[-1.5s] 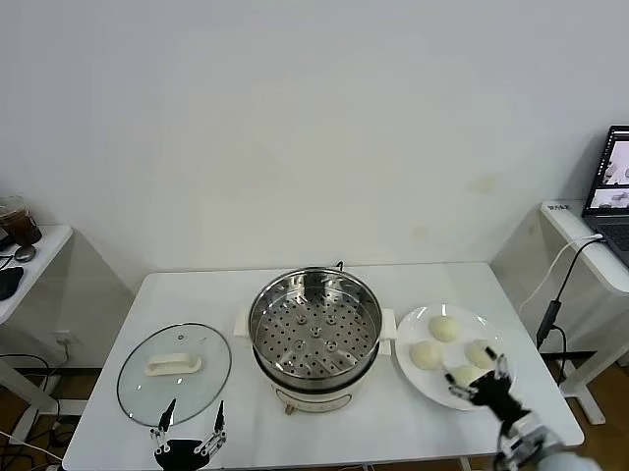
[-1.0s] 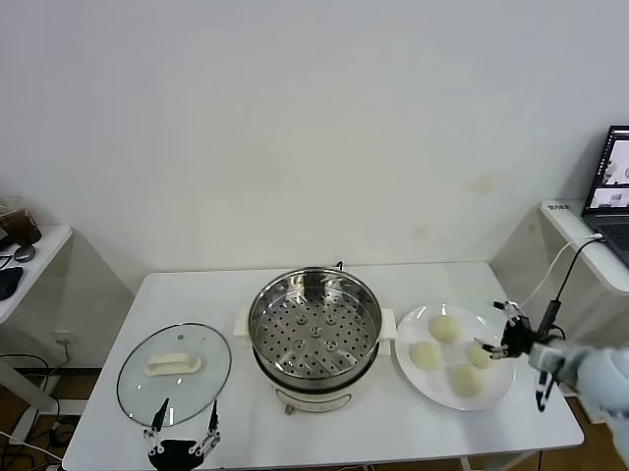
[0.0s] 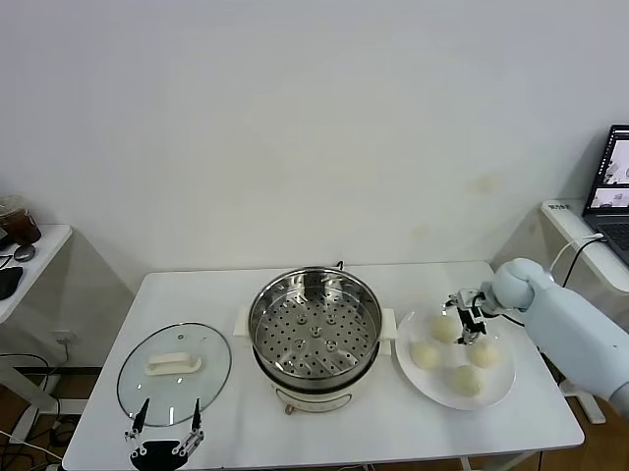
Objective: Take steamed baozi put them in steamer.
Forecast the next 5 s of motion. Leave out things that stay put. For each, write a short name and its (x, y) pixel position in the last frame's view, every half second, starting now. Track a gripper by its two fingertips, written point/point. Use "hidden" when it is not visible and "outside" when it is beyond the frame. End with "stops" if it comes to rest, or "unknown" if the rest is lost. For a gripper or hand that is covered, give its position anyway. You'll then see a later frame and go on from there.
white baozi: (444, 329) (444, 325) (443, 322) (423, 289) (370, 266) (313, 297) (313, 303) stops
robot's left gripper: (148, 400)/(197, 400) (145, 398)/(193, 398) (144, 397)/(192, 397) (145, 388)/(195, 389) (137, 385)/(187, 386) (126, 388)/(177, 387) (125, 388)/(176, 387) (124, 386)/(175, 386) (125, 380)/(176, 380) (120, 381)/(171, 380) (115, 385)/(167, 384)
robot's right gripper: (444, 312)/(453, 343) (441, 317)/(448, 342) (442, 319)/(446, 333) (424, 273)/(429, 288) (341, 257)/(355, 273) (302, 297)/(323, 305) (299, 301)/(326, 305) (295, 281)/(330, 293) (377, 256)/(401, 286) (434, 307)/(449, 342) (434, 333)/(448, 366)

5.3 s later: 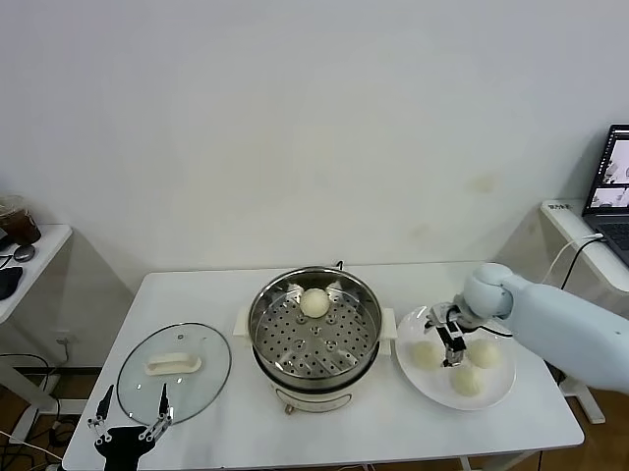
white baozi: (426, 355) (426, 353) (432, 336) (400, 285) (320, 292) (288, 317) (280, 327) stops
robot's left gripper: (112, 386)/(164, 385) (112, 386)/(163, 384) (113, 384)/(165, 383) (120, 376)/(171, 375) (118, 372)/(168, 371) (117, 376)/(167, 374) (115, 377)/(165, 375) (119, 372)/(169, 371) (123, 375)/(172, 375) (119, 382)/(169, 382) (113, 385)/(163, 383)
robot's right gripper: (424, 335)/(438, 367) (418, 343)/(428, 366) (427, 332)/(433, 348) (394, 268)/(400, 288) (306, 286)/(311, 307) (279, 314)/(283, 334) (276, 313)/(280, 344) (317, 290)/(329, 326) (421, 301)/(439, 338) (467, 346)/(487, 382) (463, 356)/(482, 391)

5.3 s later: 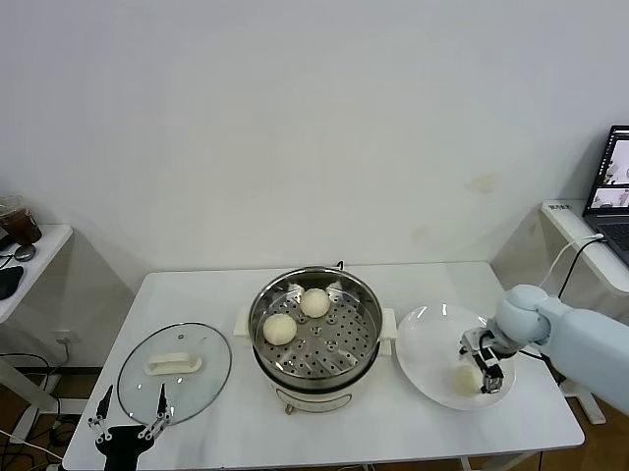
white baozi: (467, 380) (468, 380) (460, 339) (423, 313) (340, 311) (313, 340) (310, 350) stops
robot's left gripper: (111, 386)/(162, 385) (111, 386)/(162, 384) (111, 381)/(162, 380) (111, 375)/(162, 374) (102, 375)/(154, 372) (98, 377)/(150, 374) (99, 380)/(151, 376) (101, 376)/(152, 373) (110, 370)/(160, 369) (109, 376)/(160, 376) (103, 379)/(154, 378)
robot's right gripper: (461, 361)/(477, 393) (464, 370)/(474, 389) (468, 347)/(476, 364) (414, 278)/(425, 295) (330, 307)/(348, 319) (303, 339)/(324, 343) (300, 354)/(326, 357) (306, 309)/(346, 321) (405, 270)/(427, 304) (475, 310)/(490, 345) (486, 330)/(500, 364)

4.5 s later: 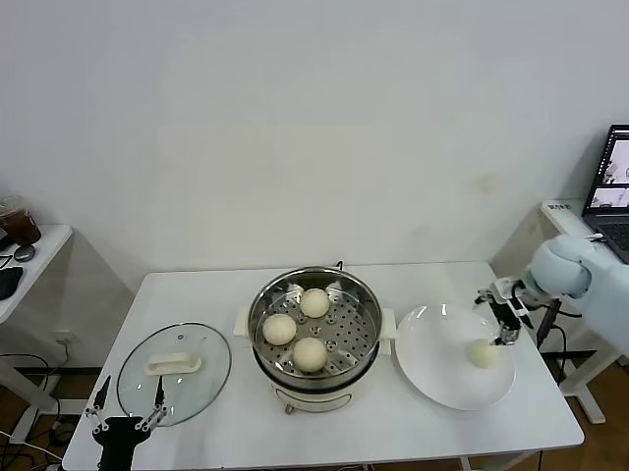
white baozi: (483, 353) (483, 353) (483, 353) (479, 341) (444, 296) (370, 289) (345, 315) (345, 326) stops
robot's left gripper: (109, 376)/(160, 376) (103, 379)/(154, 378) (101, 380)/(152, 378) (103, 379)/(155, 378) (112, 370)/(162, 370) (108, 367)/(159, 367) (106, 370)/(156, 369) (103, 372)/(154, 370) (106, 368)/(156, 367) (117, 367)/(166, 366) (132, 364)/(180, 366)
robot's right gripper: (475, 310)/(490, 345) (486, 330)/(500, 364) (478, 340)/(488, 365) (481, 340)/(486, 355) (441, 280)/(445, 297) (353, 283)/(357, 302) (348, 310)/(351, 328) (345, 312)/(349, 342) (339, 286)/(342, 324) (353, 238)/(338, 277) (425, 238)/(389, 263)

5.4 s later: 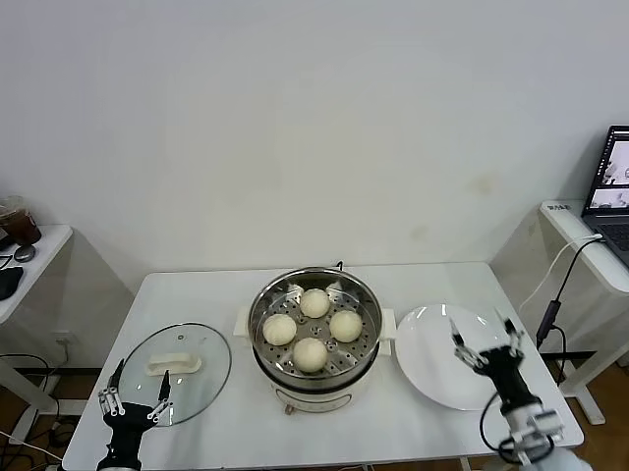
glass lid with cream handle: (174, 374) (174, 374) (174, 374) (174, 374) (163, 370) (159, 341) (204, 322) (257, 321) (287, 321) (302, 320) (314, 320)
robot's left gripper: (124, 360)/(168, 370) (152, 357)/(168, 378) (161, 337)/(167, 359) (166, 338)/(169, 350) (158, 338)/(160, 341) (123, 310)/(126, 313) (184, 282)/(187, 285) (245, 282)/(246, 285) (288, 279)/(288, 282) (305, 279)/(305, 282) (309, 281)/(309, 284)
robot's right gripper: (501, 307)/(457, 318) (525, 350)/(480, 353) (521, 361)/(476, 364) (511, 366)/(468, 369) (505, 365)/(463, 369) (493, 363)/(452, 370) (478, 368)/(438, 376) (457, 370)/(418, 380) (454, 372)/(415, 382) (452, 375)/(414, 385) (450, 376)/(412, 387)

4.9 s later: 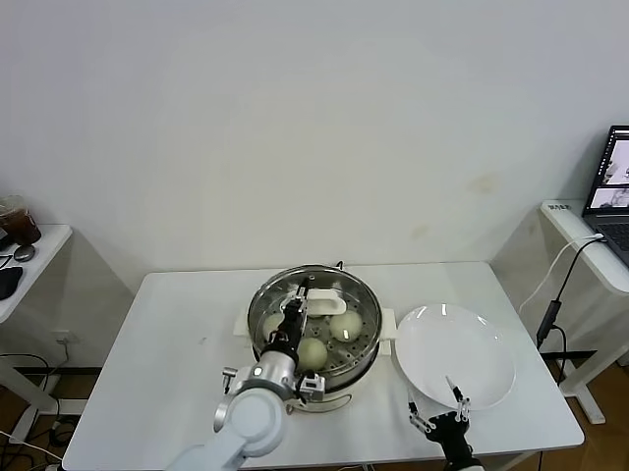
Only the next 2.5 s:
robot's left gripper: (308, 280)/(308, 284) (309, 283)/(310, 286) (308, 281)/(315, 300) (275, 305)/(315, 331) (185, 369)/(235, 374) (158, 423)/(206, 419)
robot's right gripper: (450, 376)/(412, 387) (449, 378)/(411, 389) (446, 378)/(409, 390) (448, 380)/(411, 393) (454, 387)/(415, 400) (450, 393)/(410, 404)

